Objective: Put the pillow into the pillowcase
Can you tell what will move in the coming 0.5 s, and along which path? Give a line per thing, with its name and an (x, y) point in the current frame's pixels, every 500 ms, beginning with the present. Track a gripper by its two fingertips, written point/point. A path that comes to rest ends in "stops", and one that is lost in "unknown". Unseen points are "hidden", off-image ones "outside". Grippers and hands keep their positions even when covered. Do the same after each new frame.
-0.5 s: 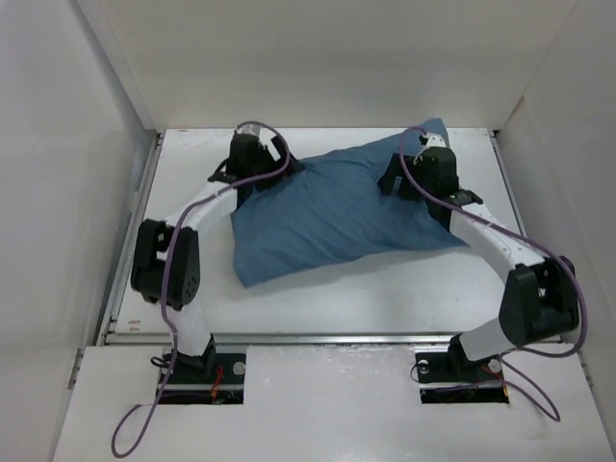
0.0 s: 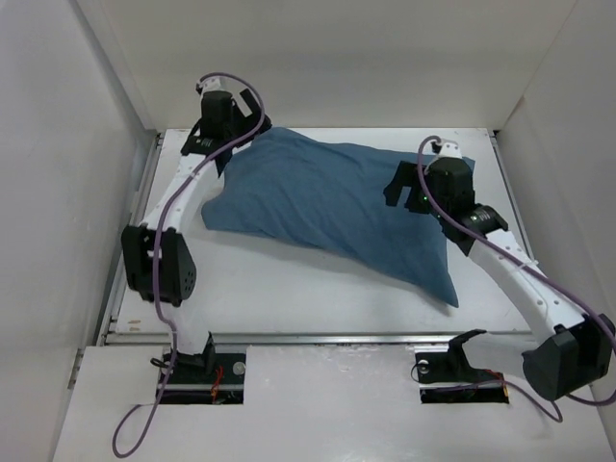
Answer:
robot's left gripper: (240, 136)/(269, 120) (208, 183)/(239, 164)
robot's right gripper: (386, 190)/(417, 195) (430, 176)/(458, 193)

